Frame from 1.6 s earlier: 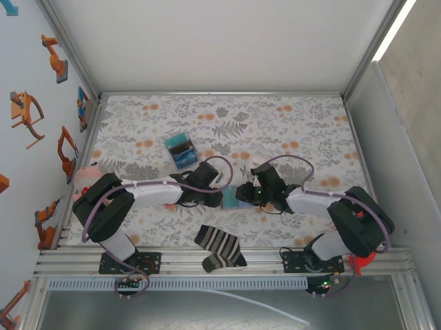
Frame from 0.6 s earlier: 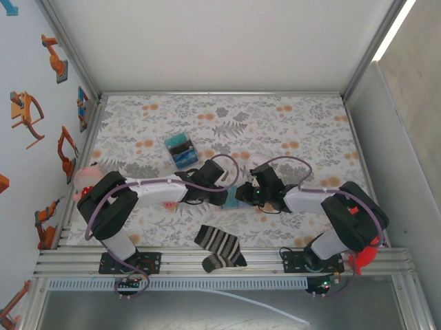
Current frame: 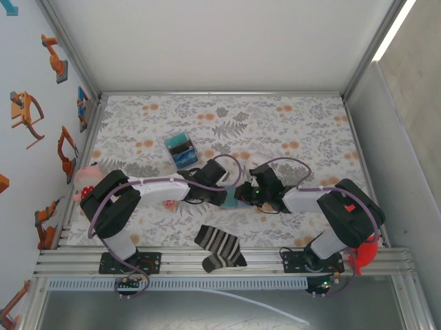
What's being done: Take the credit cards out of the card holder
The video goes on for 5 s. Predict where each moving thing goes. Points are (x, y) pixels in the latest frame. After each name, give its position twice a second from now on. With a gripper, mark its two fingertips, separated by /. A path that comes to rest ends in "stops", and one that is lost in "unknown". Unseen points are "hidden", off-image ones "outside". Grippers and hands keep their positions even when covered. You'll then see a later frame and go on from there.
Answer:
robot's left gripper: (219, 196)/(223, 198) (218, 196)/(223, 198) (215, 194)/(223, 198) (213, 190)/(222, 195) (212, 194)/(222, 198) (212, 192)/(224, 198) (211, 191)/(223, 198) (211, 191)/(223, 198) (210, 189)/(223, 197) (210, 181)/(231, 193) (210, 185)/(230, 198)
robot's right gripper: (234, 195)/(236, 195) (238, 195)/(238, 195) (240, 196)/(240, 196) (237, 194)/(239, 195) (236, 196)/(239, 197) (235, 196)/(238, 198) (236, 195)/(236, 195) (240, 195)/(240, 195) stops

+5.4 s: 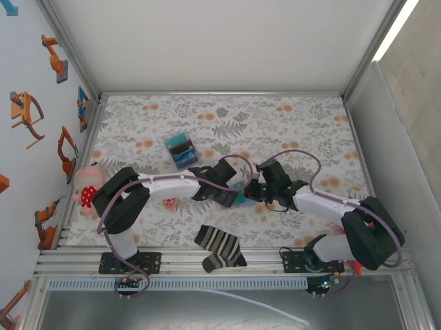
teal credit card: (238, 194) (238, 193) (237, 193) (239, 192) (241, 184) (229, 177) (225, 179) (221, 176) (216, 171) (208, 160) (207, 157)
robot's left gripper: (210, 185)/(229, 197) (210, 185)/(229, 198) (210, 185)/(229, 198) (209, 182)/(229, 195) (194, 163)/(217, 173) (198, 158)/(213, 171) (209, 163)/(217, 176) (218, 176)/(219, 177) (208, 171)/(208, 171) (200, 159)/(200, 159) (199, 158)/(200, 159)
robot's right gripper: (244, 192)/(244, 192) (241, 194)/(241, 194) (237, 192)/(239, 193) (243, 191)/(243, 191) (244, 183)/(244, 183) (233, 174)/(233, 174) (229, 178)/(229, 178) (228, 178)/(228, 178) (235, 176)/(240, 171) (219, 171)/(223, 166) (215, 161)/(215, 161)

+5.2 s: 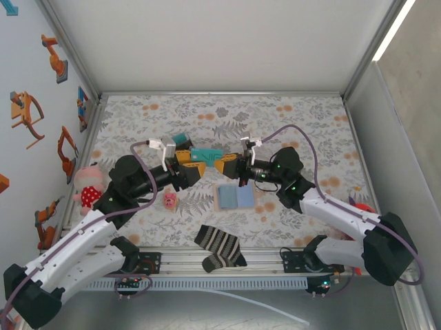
teal credit card: (207, 157) (211, 166) (212, 174) (213, 174) (205, 159) (189, 135) (176, 128) (176, 132) (178, 135) (181, 137) (184, 139)
robot's left gripper: (196, 155)/(204, 166) (185, 139)/(202, 161) (198, 152)/(208, 169) (209, 166)/(210, 169) (203, 155)/(203, 155) (186, 128)/(186, 128) (176, 126)/(176, 126) (178, 135)/(178, 135) (177, 134)/(177, 134) (179, 138)/(179, 138) (186, 138)/(186, 138)
robot's right gripper: (215, 162)/(215, 162) (220, 170)/(220, 170) (221, 177)/(221, 177) (221, 178)/(221, 178) (225, 174)/(231, 167) (230, 169)/(250, 161) (235, 164)/(258, 161) (238, 161)/(261, 158) stops

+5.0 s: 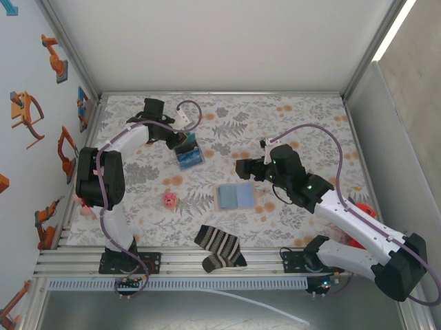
robot's left gripper: (186, 138)/(186, 138) (178, 134)/(183, 140) (170, 121)/(179, 132) (143, 139)/(167, 146) (137, 156)/(160, 153) (138, 160)/(160, 155) (139, 161)/(161, 157) (146, 161)/(169, 160) (155, 163)/(178, 165) (164, 164)/(188, 168) (182, 175)/(204, 184)
robot's right gripper: (239, 162)/(261, 159) (240, 163)/(262, 160) (240, 174)/(257, 172) (226, 194)/(241, 191) (220, 199)/(231, 196) (220, 203)/(233, 199) (223, 202)/(231, 200) (227, 199)/(231, 198) (239, 197)/(245, 197) (253, 196)/(260, 196) (245, 190)/(251, 191)

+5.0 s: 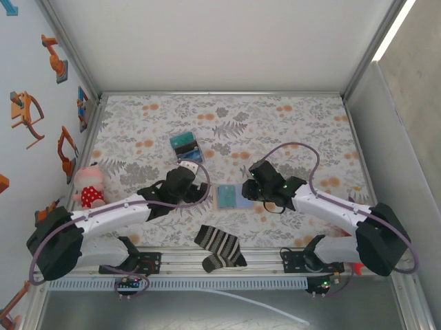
robot's left gripper: (182, 175)/(204, 184) (190, 182)/(211, 191) (197, 183)/(218, 193) (198, 183)/(218, 194) (197, 183)/(218, 194) (196, 183)/(216, 195) (196, 184)/(216, 195) (195, 184)/(215, 195) (195, 183)/(215, 195) (195, 182)/(215, 195) (203, 174)/(223, 187)
robot's right gripper: (245, 190)/(252, 191) (235, 197)/(239, 197) (232, 192)/(235, 193) (232, 194)/(235, 195) (232, 195)/(234, 196) (233, 193)/(233, 193) (236, 192)/(236, 192) (236, 191)/(236, 191) (236, 191)/(236, 191) (240, 192)/(240, 192) (240, 192)/(240, 192)

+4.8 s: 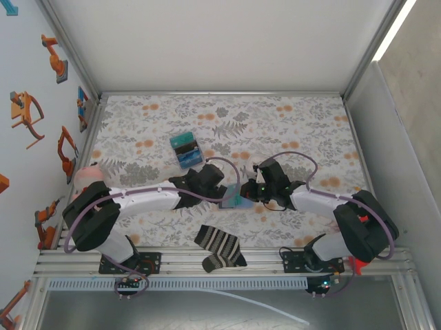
teal credit card: (234, 195) (234, 195) (234, 195) (234, 195) (241, 195) (244, 195) (245, 195) (244, 195) (243, 195) (243, 191) (243, 188)
card holder with clear sleeves: (235, 197) (235, 197) (235, 197) (235, 197) (241, 197) (245, 197) (245, 197) (245, 197) (242, 199) (240, 199) (238, 200)
robot's left gripper: (199, 175)/(220, 188) (204, 178)/(223, 192) (205, 180)/(224, 193) (205, 180)/(224, 193) (207, 180)/(226, 194) (206, 181)/(225, 195) (205, 180)/(225, 193) (209, 176)/(229, 190) (216, 178)/(235, 192) (210, 180)/(229, 194) (202, 162)/(224, 176)
robot's right gripper: (240, 192)/(240, 192) (239, 192)/(241, 193) (235, 190)/(238, 191) (232, 192)/(233, 192) (241, 190)/(241, 190) (245, 192)/(245, 192) (246, 192)/(246, 192) (244, 192)/(245, 192) (244, 193)/(244, 193) (251, 192)/(251, 192) (243, 185)/(243, 185)

